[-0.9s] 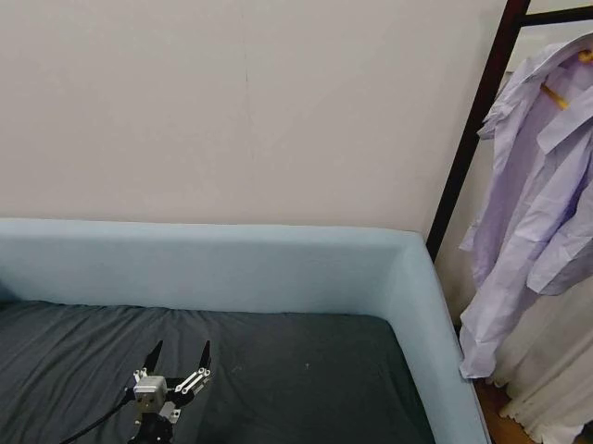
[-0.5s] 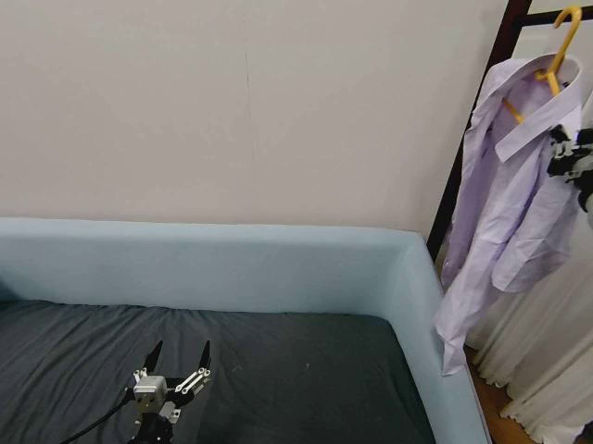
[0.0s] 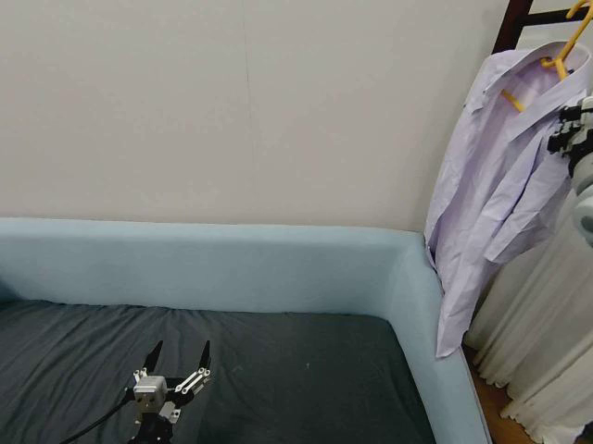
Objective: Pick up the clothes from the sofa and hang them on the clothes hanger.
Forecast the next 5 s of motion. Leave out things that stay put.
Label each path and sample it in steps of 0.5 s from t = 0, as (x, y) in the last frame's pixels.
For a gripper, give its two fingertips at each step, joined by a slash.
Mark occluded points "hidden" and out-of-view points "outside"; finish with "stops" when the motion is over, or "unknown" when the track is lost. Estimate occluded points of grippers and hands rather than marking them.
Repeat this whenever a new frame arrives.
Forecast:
lavender shirt: (502, 179) (514, 186) (524, 188) (523, 169) (516, 167) (506, 170) (500, 174) (495, 175) (489, 179) (482, 183) (479, 185)
yellow plastic hanger: (549, 81) (571, 80) (585, 75) (569, 63) (568, 62) (552, 64) (544, 68) (535, 65) (531, 68) (527, 70) (525, 71)
robot's right gripper: (572, 111)/(567, 112) outside outside outside/(588, 80) outside/(589, 84) (572, 84)/(567, 86) (564, 91)/(559, 92) (551, 87)/(546, 88) (558, 82)/(533, 89) (568, 47)/(506, 64) (575, 64)/(506, 81)

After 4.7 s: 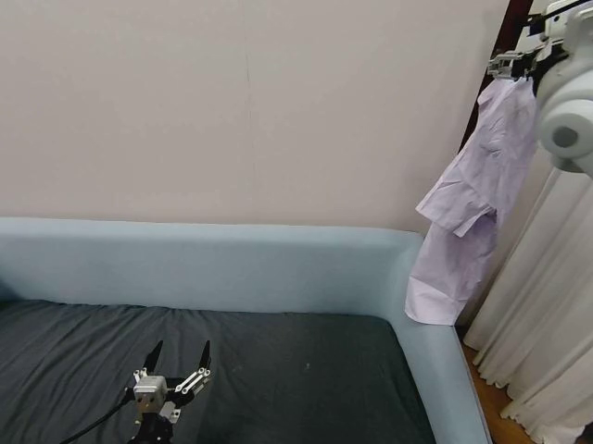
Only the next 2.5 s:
robot's right gripper: (573, 29)/(503, 47) (561, 103)/(494, 118) (555, 256)/(495, 259) (527, 346)/(472, 344) (498, 370)/(449, 372) (498, 369)/(449, 371)

